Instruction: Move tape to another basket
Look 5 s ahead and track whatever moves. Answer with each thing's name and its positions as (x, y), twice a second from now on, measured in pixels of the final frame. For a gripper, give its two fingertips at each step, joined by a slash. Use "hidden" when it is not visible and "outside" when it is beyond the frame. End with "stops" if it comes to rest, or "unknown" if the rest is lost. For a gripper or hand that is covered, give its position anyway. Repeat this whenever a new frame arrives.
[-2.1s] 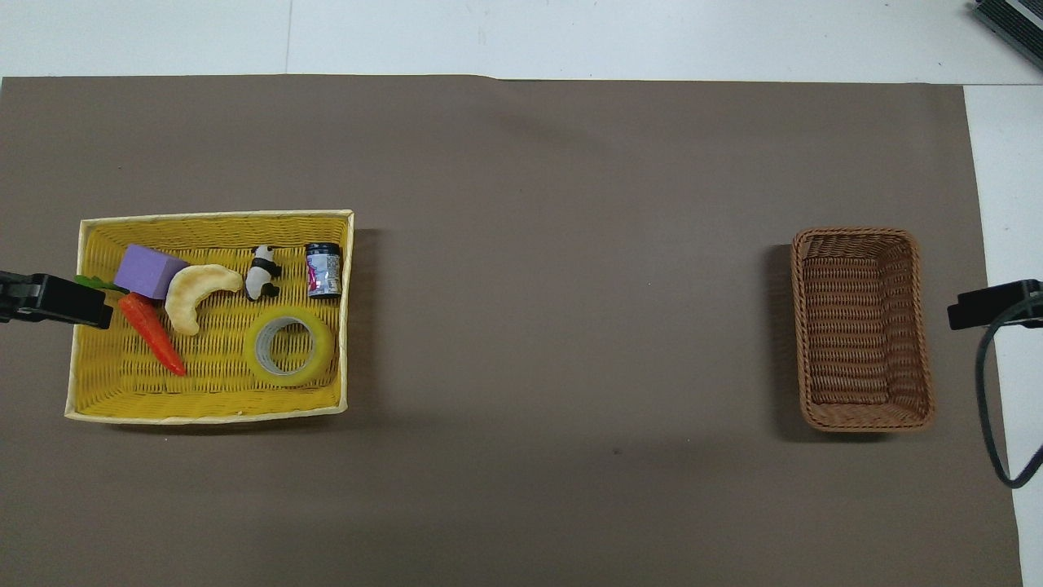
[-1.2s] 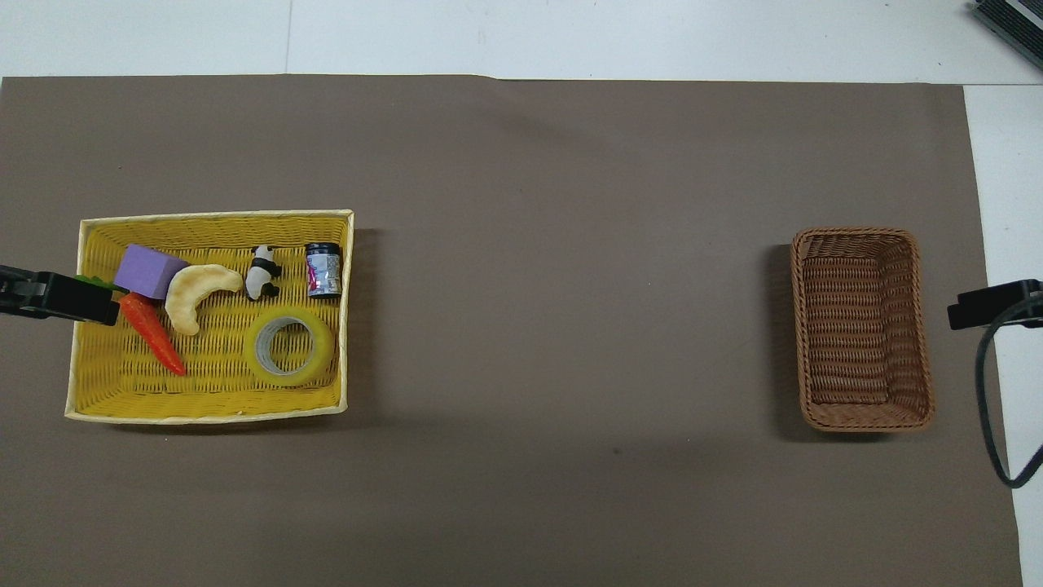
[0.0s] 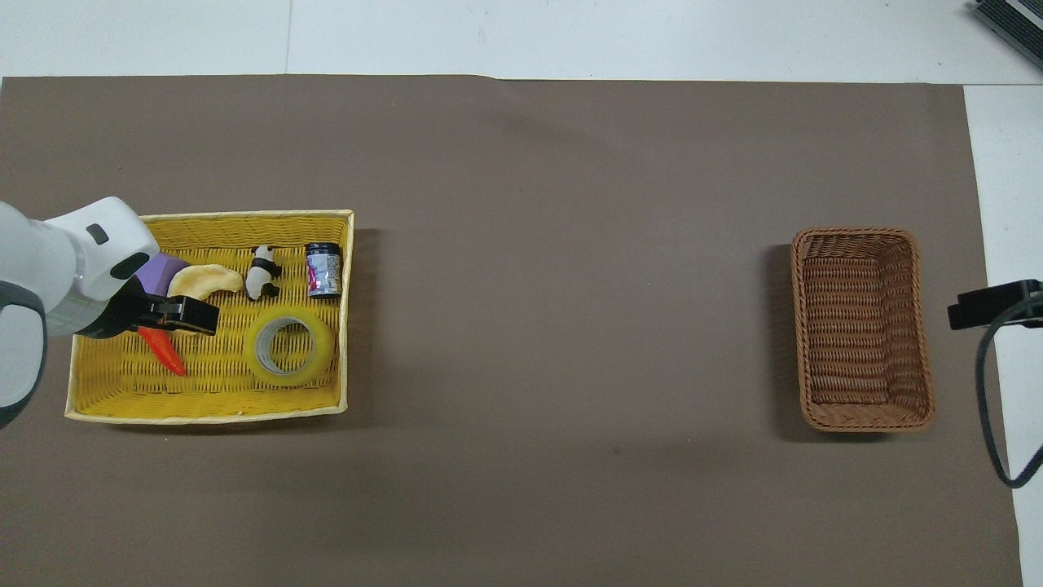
yellow tape roll: (288, 346) (288, 346) (286, 347) (289, 329) (302, 286) (380, 289) (472, 317) (530, 320) (537, 297) (543, 289) (545, 290)
small jar with black lid: (324, 271) (324, 271) (324, 271) (321, 276) (314, 289) (321, 290) hidden hidden hidden hidden hidden
robot's left gripper: (208, 324)/(135, 321) (242, 336)/(175, 335) (275, 357)/(224, 358) (268, 350)/(253, 351) (279, 292)/(265, 295) (362, 292)/(349, 296) (457, 323)/(443, 325) (510, 323)/(496, 326) (520, 294)/(506, 298) (528, 295)/(515, 299) (536, 269)/(494, 288)
robot's right gripper: outside/(958, 317) outside/(958, 317) outside/(954, 317) (1035, 297)/(938, 303) (909, 270)/(823, 273) (733, 260)/(659, 247) (594, 260)/(533, 232) (583, 287)/(522, 262) (592, 305)/(532, 287) (572, 305)/(538, 295) (560, 301)/(560, 301)

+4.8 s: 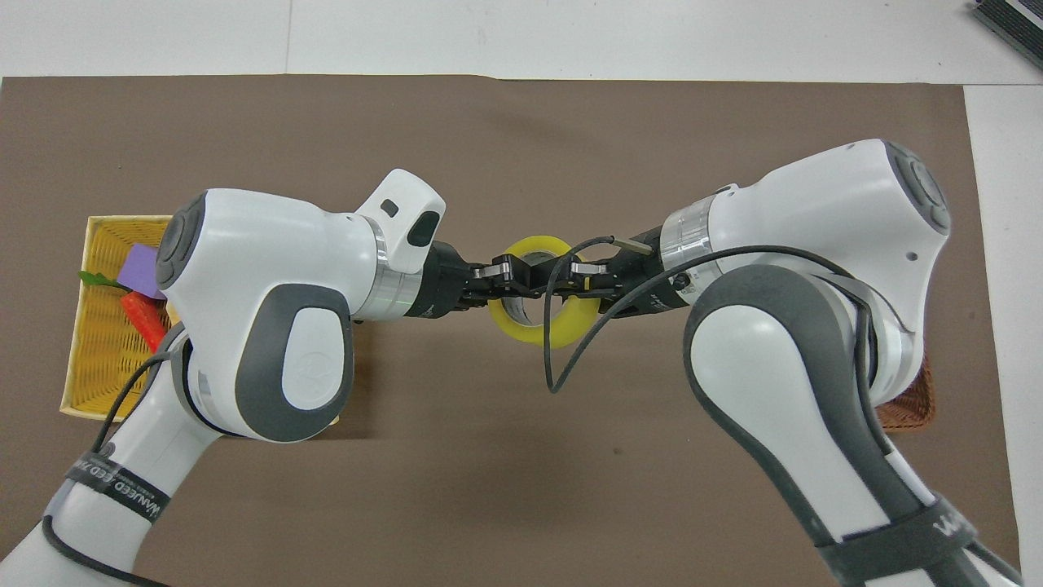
yellow tape roll: (543, 292) (548, 288) (628, 256) (782, 252) (846, 312) (855, 331) (853, 334) (858, 338) stops
robot's left gripper: (533, 287)/(509, 294) (535, 268)/(487, 298) (498, 244)/(454, 279) (378, 222)/(334, 255) (262, 242)/(204, 261) (163, 274)/(82, 272) (123, 277)/(32, 273) (124, 277)/(33, 272) (123, 277)/(32, 272) (116, 281)/(26, 271) (106, 287)/(14, 274)
robot's right gripper: (563, 304)/(551, 301) (561, 299)/(561, 299) (636, 267)/(636, 267) (788, 264)/(788, 264) (850, 319)/(850, 319) (859, 337)/(859, 337) (865, 338)/(848, 337) (914, 302)/(871, 299) (948, 241)/(882, 242) (911, 241)/(833, 232) (995, 277)/(897, 260)

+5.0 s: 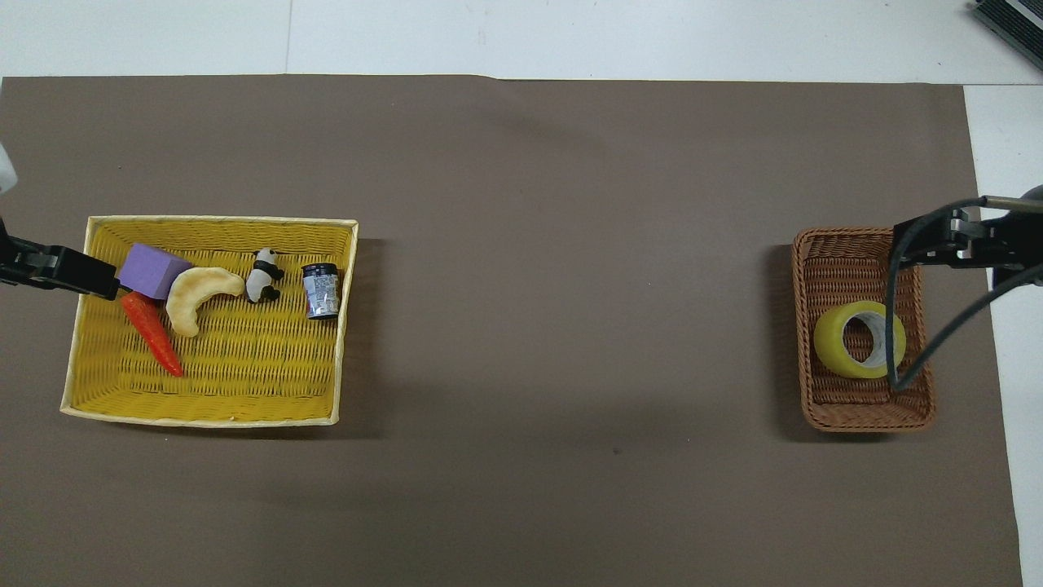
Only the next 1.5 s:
robot's left gripper: (107, 287)/(15, 274) (76, 284)/outside (55, 285)/outside (56, 285)/outside
robot's right gripper: (990, 274)/(893, 258) (1023, 306)/(922, 292) outside/(945, 296) outside/(944, 295)

